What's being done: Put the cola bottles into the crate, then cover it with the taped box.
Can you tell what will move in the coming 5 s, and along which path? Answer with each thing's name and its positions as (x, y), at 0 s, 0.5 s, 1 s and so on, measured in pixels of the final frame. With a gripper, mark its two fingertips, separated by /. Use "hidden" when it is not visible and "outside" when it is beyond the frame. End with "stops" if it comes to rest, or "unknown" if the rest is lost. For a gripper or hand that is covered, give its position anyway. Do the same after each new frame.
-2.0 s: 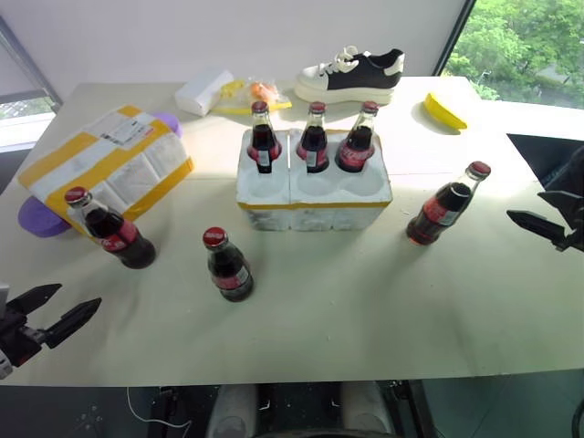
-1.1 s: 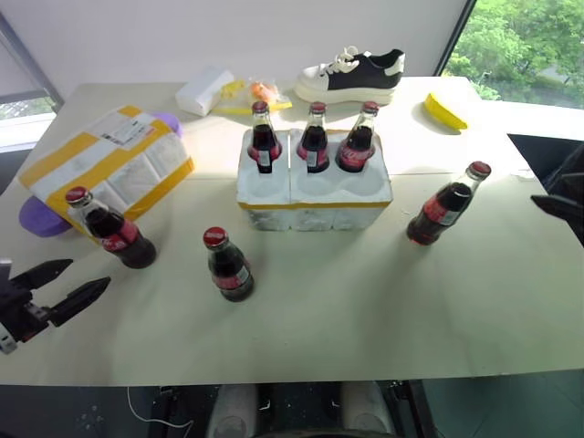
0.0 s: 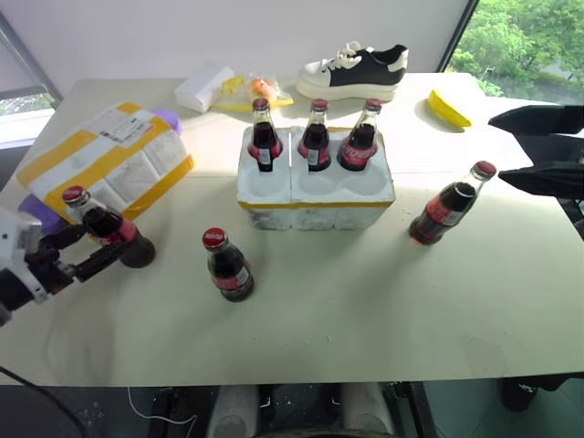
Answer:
glass cola bottle: (115, 232) (115, 232) (134, 211) (220, 130) (267, 140) (273, 164) (273, 169) (273, 169) (273, 169) (270, 169) (266, 170)
left gripper: (92, 225)/(129, 243) (115, 222)/(149, 235) (143, 204)/(168, 222) (232, 130)/(251, 156) (276, 138)/(288, 168) (278, 151)/(281, 183) (205, 157)/(213, 194) (182, 205)/(187, 252) (178, 207)/(182, 255) stops
right gripper: (487, 122)/(497, 174) (484, 121)/(494, 178) (487, 114)/(494, 170) (481, 131)/(482, 183) (487, 141)/(481, 194) (479, 144)/(471, 196) (462, 151)/(451, 203) (369, 183)/(366, 234) (303, 227)/(298, 273) (268, 239)/(263, 284) (240, 245)/(233, 291)

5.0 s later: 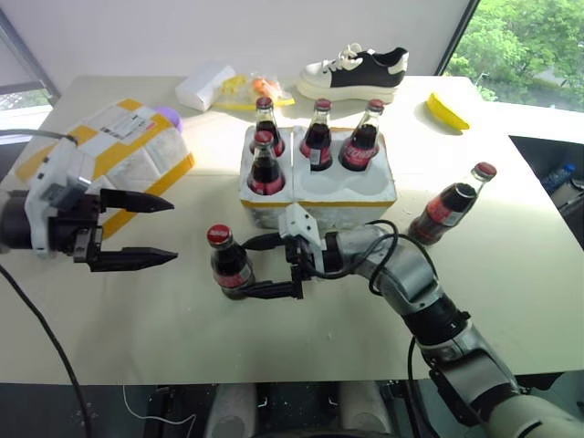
glass cola bottle: (232, 266) (233, 263) (247, 246) (284, 193) (320, 141) (322, 166) (323, 170) (327, 169) stops
left gripper: (174, 207)/(178, 255) (175, 202)/(179, 251) (178, 197)/(182, 246) (190, 192)/(193, 240) (201, 186)/(204, 235) (218, 181)/(220, 230) (253, 184)/(250, 232) (266, 182)/(259, 232) (272, 183)/(263, 233) (265, 177)/(257, 228) (266, 177)/(260, 228)
right gripper: (240, 245)/(233, 291) (231, 244)/(225, 282) (240, 229)/(235, 260) (276, 181)/(268, 206) (312, 133)/(302, 152) (336, 141)/(311, 168) (393, 161)/(363, 185) (459, 200)/(421, 213) (497, 216)/(454, 221) (484, 211)/(444, 214) (454, 200)/(426, 208)

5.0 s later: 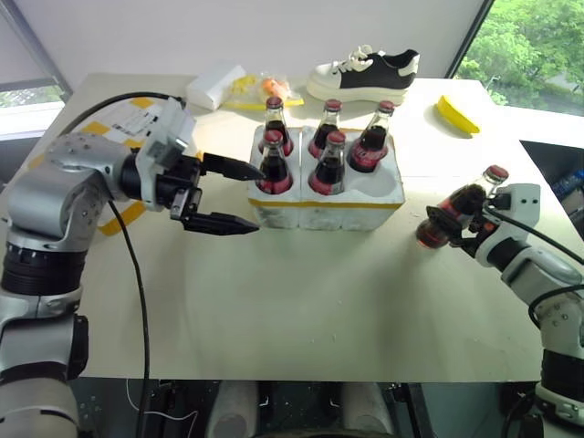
glass cola bottle: (458, 210) (473, 146) (396, 149) (368, 164) (370, 170) (369, 171) (371, 171) stops
white foam box with yellow tape: (116, 165) (110, 167) (109, 168) (109, 168) (106, 168) (106, 168) (106, 168) (109, 165) (107, 152) (132, 32) (349, 62)
left gripper: (266, 177)/(260, 228) (269, 177)/(262, 228) (266, 177)/(261, 229) (262, 172)/(259, 225) (223, 162)/(233, 213) (95, 193)/(122, 234) (44, 202)/(76, 235) (45, 193)/(73, 221) (47, 177)/(67, 199) (32, 32)/(52, 57) (240, 44)/(245, 68)
right gripper: (454, 200)/(426, 208) (460, 141)/(432, 149) (385, 147)/(360, 161) (373, 162)/(341, 187) (444, 125)/(416, 157) (441, 120)/(428, 162) (425, 125)/(419, 170) (451, 121)/(438, 166) (454, 122)/(439, 167) (473, 135)/(454, 173) (486, 141)/(463, 177)

